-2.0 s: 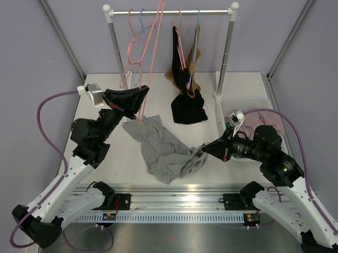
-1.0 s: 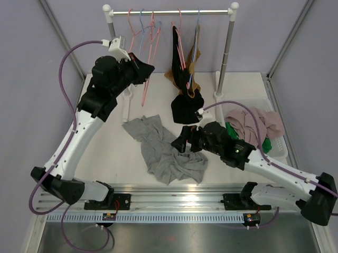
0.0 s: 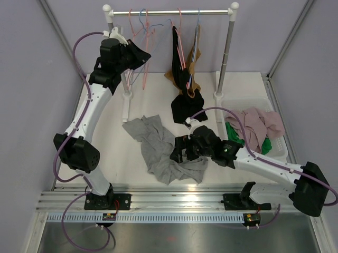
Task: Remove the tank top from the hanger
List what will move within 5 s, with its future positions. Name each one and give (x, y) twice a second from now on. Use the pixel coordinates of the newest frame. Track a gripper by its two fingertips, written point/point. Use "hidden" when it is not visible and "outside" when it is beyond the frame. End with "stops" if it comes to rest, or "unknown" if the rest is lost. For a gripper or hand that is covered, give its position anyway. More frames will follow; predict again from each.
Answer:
grey tank top: (164, 151) (164, 151) (166, 152) (176, 149) (214, 127) (241, 118) (246, 123) stops
robot's left gripper: (147, 56)/(149, 55) (132, 61)/(146, 55) (99, 104)/(116, 106) (91, 136)/(111, 135) (89, 140)/(109, 138) (88, 140)/(108, 138) (90, 140)/(110, 137) (99, 132)/(118, 132) (126, 90)/(145, 91) (155, 62)/(174, 60) (170, 56)/(188, 53)
robot's right gripper: (171, 157)/(186, 152) (163, 152)/(178, 145) (163, 154)/(174, 146) (173, 145)/(173, 145) (210, 112)/(210, 112) (262, 91)/(262, 91) (244, 123)/(245, 124) (245, 99)/(262, 108) (241, 107)/(258, 116) (237, 123)/(253, 129) (230, 136)/(244, 140)

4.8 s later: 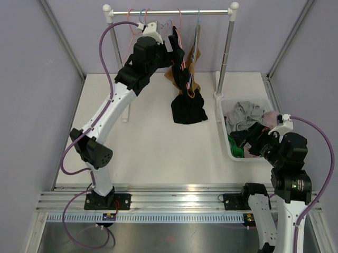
black tank top: (186, 92) (186, 92) (184, 93) (176, 96) (168, 107) (160, 135) (157, 149) (157, 151) (159, 150) (160, 148) (162, 146)
brown tank top: (187, 71) (187, 71) (189, 71) (187, 76) (185, 79) stops
pink hanger: (181, 49) (179, 49) (174, 49) (164, 43) (155, 65) (149, 120) (149, 149) (151, 153) (151, 155) (153, 152) (148, 126)
robot's left gripper: (164, 55)/(183, 52) (174, 56)/(182, 55) (176, 56)/(176, 56) (168, 44)/(168, 44) (155, 69)/(155, 69) (136, 131)/(136, 132) (151, 160)/(151, 160) (152, 163)/(152, 163) (149, 164)/(149, 164) (149, 165)/(149, 165) (152, 147)/(152, 148)
robot's right gripper: (232, 133)/(247, 138) (228, 139)/(242, 142) (226, 140)/(239, 143) (227, 138)/(240, 142) (226, 135)/(239, 137) (217, 129)/(223, 128) (181, 139)/(190, 137) (168, 138)/(172, 136) (180, 132)/(180, 132) (196, 125)/(196, 125) (185, 140)/(185, 140)

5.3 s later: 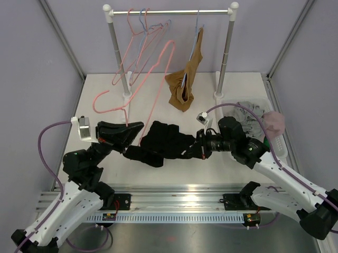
black tank top: (164, 144) (176, 151) (176, 152) (176, 152) (176, 152) (176, 152) (176, 152) (176, 152) (176, 153) (186, 141) (209, 105)
pink hanger: (147, 48) (147, 48) (147, 48) (147, 48) (147, 48) (141, 49) stops
pink hanger: (142, 98) (132, 78) (137, 85) (148, 79) (153, 51) (145, 46) (142, 49) stops
robot's left gripper: (142, 122)/(142, 122) (137, 99)/(137, 99) (142, 104)/(142, 104) (152, 90)/(152, 90) (160, 56)/(160, 56) (148, 55)/(148, 54) (141, 55)/(147, 53) (125, 65)/(142, 62) (115, 119)/(131, 121) (101, 138)/(120, 140) (95, 138)/(116, 138)
robot's right gripper: (186, 153)/(186, 153) (201, 152)/(201, 152) (182, 145)/(184, 145) (181, 136)/(197, 133) (194, 140)/(210, 137) (193, 145)/(208, 141) (185, 147)/(200, 143) (176, 147)/(191, 142) (167, 146)/(179, 140) (178, 133)/(178, 133) (212, 88)/(212, 88)

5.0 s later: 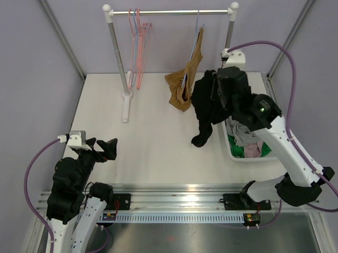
black tank top: (210, 103) (234, 116) (240, 129) stops
blue hanger: (193, 49) (193, 49) (193, 49) (193, 49) (193, 49) (193, 49) (193, 49) (193, 49) (193, 48) (191, 46) (178, 41)
robot's left gripper: (95, 138)/(116, 138) (95, 138)/(116, 138) (97, 137)/(117, 138) (105, 129)/(123, 131) (134, 99)/(151, 103) (168, 63)/(188, 67) (181, 48)/(198, 52) (187, 49)/(195, 51) (189, 52)/(190, 52) (191, 51)/(191, 51) (178, 41)/(178, 41)
robot's right gripper: (217, 85)/(217, 85) (253, 76)/(253, 76) (242, 133)/(242, 133) (241, 112)/(261, 117) (221, 118)/(236, 122) (220, 137)/(233, 137) (219, 149)/(230, 147) (219, 152)/(229, 149) stops

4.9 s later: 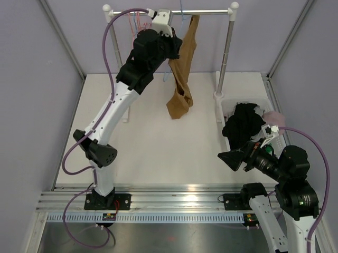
brown tank top: (182, 72) (171, 103) (165, 131) (165, 137) (167, 137) (169, 136) (174, 142) (186, 152) (189, 155) stops
blue hanger: (181, 38) (165, 76) (155, 121) (156, 137) (155, 139) (154, 134) (159, 97) (167, 69) (166, 73) (162, 59) (157, 45)
robot's left gripper: (180, 40)/(180, 40) (160, 85)/(160, 85) (153, 131)/(153, 131) (154, 143)/(154, 143) (153, 147)/(153, 147) (151, 151)/(151, 151) (163, 123)/(164, 123) (172, 85)/(172, 85) (170, 91)/(170, 91) (170, 69)/(170, 69) (158, 49)/(159, 49)
robot's right gripper: (219, 153)/(231, 150) (217, 133)/(227, 131) (190, 120)/(202, 120) (176, 122)/(183, 121) (190, 118)/(190, 118) (199, 120)/(199, 120) (197, 134)/(197, 134) (204, 146)/(204, 146) (185, 142)/(197, 141) (196, 131)/(214, 130) (198, 139)/(215, 137)

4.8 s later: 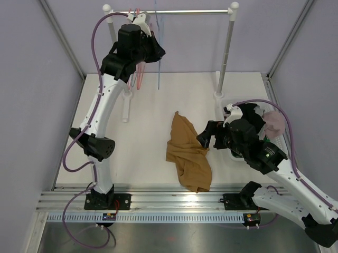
brown tank top: (189, 155) (189, 155) (189, 155) (189, 155) (189, 156) (195, 150) (221, 111) (251, 122) (249, 133) (249, 128) (249, 128)
blue hanger: (160, 45) (153, 46) (151, 49) stops
robot's left gripper: (164, 52)/(164, 52) (157, 53)/(158, 53) (149, 52)/(155, 50) (123, 72)/(141, 70) (106, 123)/(124, 125) (98, 141)/(118, 145) (94, 141)/(114, 141) (92, 142)/(112, 142) (89, 142)/(109, 141) (84, 140)/(105, 136) (71, 143)/(95, 138)
robot's right gripper: (198, 137)/(215, 135) (196, 141)/(213, 139) (193, 142)/(210, 140) (185, 148)/(202, 144) (181, 153)/(196, 148) (192, 142)/(192, 142) (232, 95)/(232, 95) (255, 106)/(255, 106) (243, 129)/(244, 129) (242, 107)/(262, 114) (246, 119)/(268, 121)

